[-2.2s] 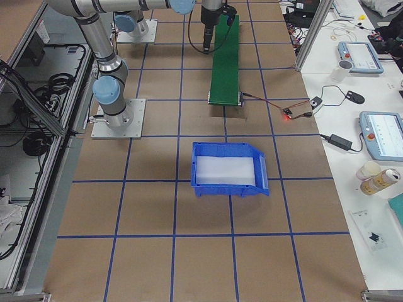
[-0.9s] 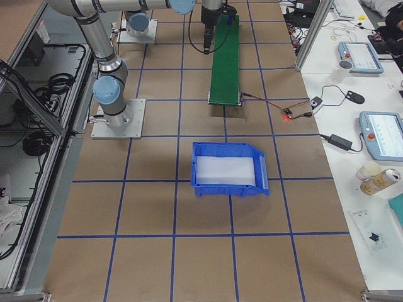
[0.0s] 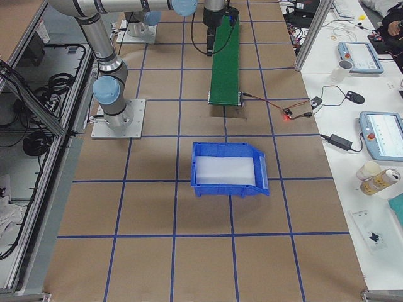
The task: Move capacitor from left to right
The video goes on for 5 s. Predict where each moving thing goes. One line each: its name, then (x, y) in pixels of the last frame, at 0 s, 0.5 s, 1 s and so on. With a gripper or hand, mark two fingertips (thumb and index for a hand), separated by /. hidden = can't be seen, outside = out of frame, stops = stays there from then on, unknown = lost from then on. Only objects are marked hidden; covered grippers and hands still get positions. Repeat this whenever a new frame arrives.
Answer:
robot's left gripper: outside outside outside/(196, 4) (194, 1)/(195, 6) (194, 3)/(195, 8) (194, 5)/(194, 7) outside outside (229, 12)/(228, 15) (229, 19)/(229, 21) (230, 19)/(230, 22)
robot's right gripper: (211, 45)/(209, 56) (214, 41)/(216, 54) (214, 41)/(216, 54) (215, 42)/(216, 55) (214, 42)/(216, 56) (214, 43)/(216, 56) (214, 44)/(216, 57) stops

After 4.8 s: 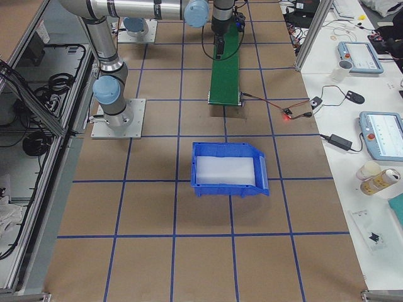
small yellow object: (362, 17) (362, 17) (362, 17) (362, 17) (362, 17) (362, 17) (362, 17) (362, 17) (362, 17) (362, 16) (362, 6)
human hand: outside outside outside outside outside outside outside outside outside (364, 17)/(358, 15) (364, 5)/(358, 7)
robot's left gripper: (230, 19)/(230, 22) (231, 18)/(231, 24) (226, 10)/(225, 18) outside/(215, 0) outside outside outside stops
robot's right gripper: (216, 45)/(218, 58) (216, 46)/(218, 59) (216, 47)/(218, 60) (220, 50)/(222, 64) (228, 67)/(231, 81) (227, 73)/(230, 87) (227, 75)/(230, 89) (227, 77)/(229, 91) stops

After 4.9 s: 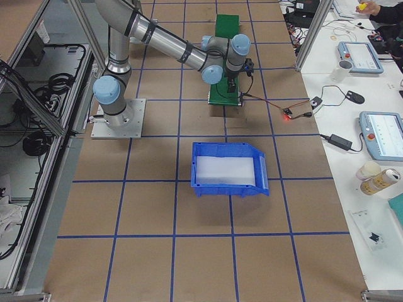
small dark capacitor: hidden hidden hidden hidden (228, 86) (228, 86) (228, 87) (234, 91) (235, 120) (235, 152) (235, 165)
robot's right gripper: (226, 78)/(229, 92) (226, 78)/(228, 92) (226, 79)/(228, 93) (227, 78)/(227, 92) (227, 74)/(226, 88) (227, 74)/(226, 87) (226, 80)/(226, 89) (231, 88)/(231, 93) (236, 113)/(238, 118) (232, 149)/(236, 155) (230, 163)/(235, 169)

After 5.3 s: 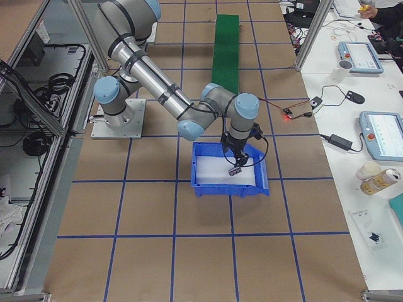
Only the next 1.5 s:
robot's right gripper: (226, 154)/(236, 167) (221, 108)/(231, 123) (207, 61)/(213, 75) (202, 42)/(205, 54)

